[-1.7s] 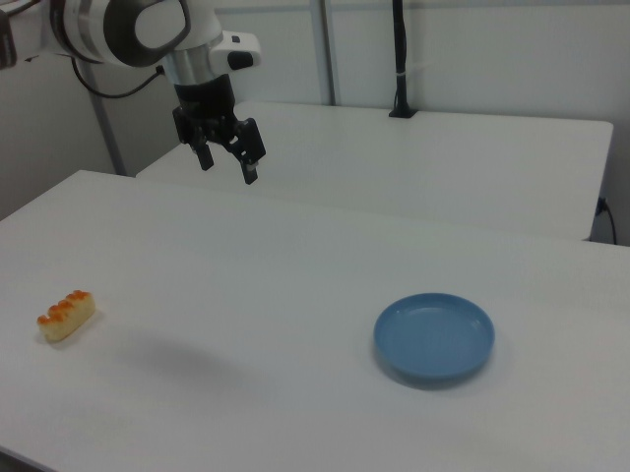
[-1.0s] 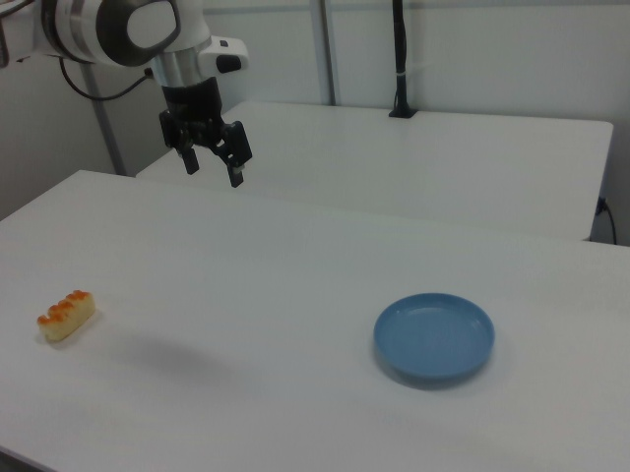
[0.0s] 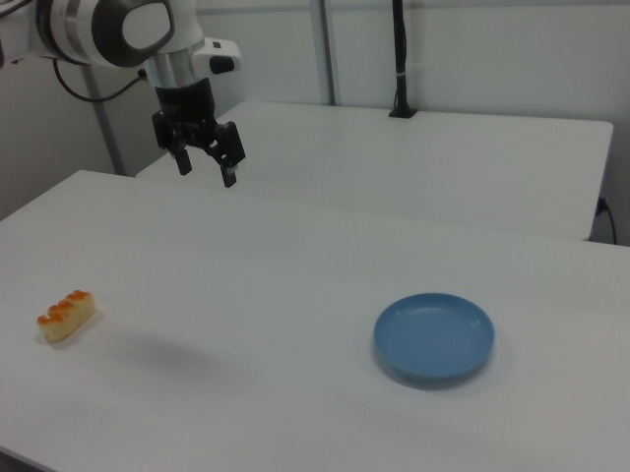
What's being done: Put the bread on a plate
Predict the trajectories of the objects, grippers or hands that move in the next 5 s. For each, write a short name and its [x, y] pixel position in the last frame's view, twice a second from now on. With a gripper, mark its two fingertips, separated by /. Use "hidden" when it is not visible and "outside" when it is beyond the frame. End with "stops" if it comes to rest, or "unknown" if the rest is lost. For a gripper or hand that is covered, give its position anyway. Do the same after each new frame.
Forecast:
bread loaf with orange top: [67, 316] [67, 316] [67, 316] [67, 316] [67, 316] [67, 316] [69, 312] [90, 291] [143, 243] [220, 195] [293, 217]
gripper: [230, 185]/[189, 174] [214, 200]/[173, 191] [159, 234]/[120, 226] [74, 273]/[36, 265] [58, 300]/[25, 290] [68, 315]/[37, 306] [70, 322]/[43, 314] [72, 309]/[64, 306] [127, 256]/[122, 254] [217, 199]/[211, 197] [303, 187]/[298, 185]

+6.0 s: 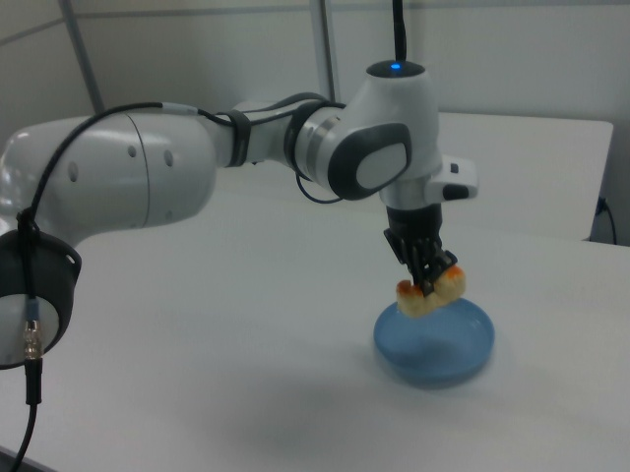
bread loaf with orange top: [431, 292] [433, 312] [436, 333] [437, 344] stops
gripper: [428, 291]/[423, 288] [431, 330]/[427, 327] [435, 335]/[425, 326] [452, 325]/[419, 297] [394, 223]/[357, 200] [247, 154]/[215, 136] [219, 156]/[185, 143] [229, 161]/[191, 149] [246, 168]/[207, 160] [255, 169]/[215, 161] [257, 171]/[218, 162]

